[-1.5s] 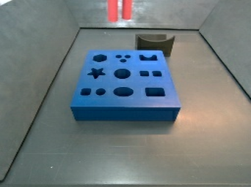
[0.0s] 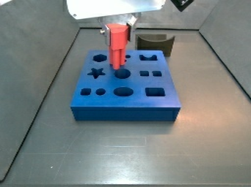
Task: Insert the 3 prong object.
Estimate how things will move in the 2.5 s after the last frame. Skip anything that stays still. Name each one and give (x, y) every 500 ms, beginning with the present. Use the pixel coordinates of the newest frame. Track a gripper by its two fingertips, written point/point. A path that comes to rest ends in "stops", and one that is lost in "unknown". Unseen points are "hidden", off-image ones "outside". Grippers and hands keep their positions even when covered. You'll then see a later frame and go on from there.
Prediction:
red three-prong peg: (117, 45) (120, 42) (122, 39) (123, 38) (124, 42) (122, 51)
robot gripper: (108, 45)/(130, 41) (112, 43)/(131, 37) (115, 40)/(132, 34) (116, 40)/(134, 34) (115, 45)/(135, 40) (114, 55)/(134, 50)

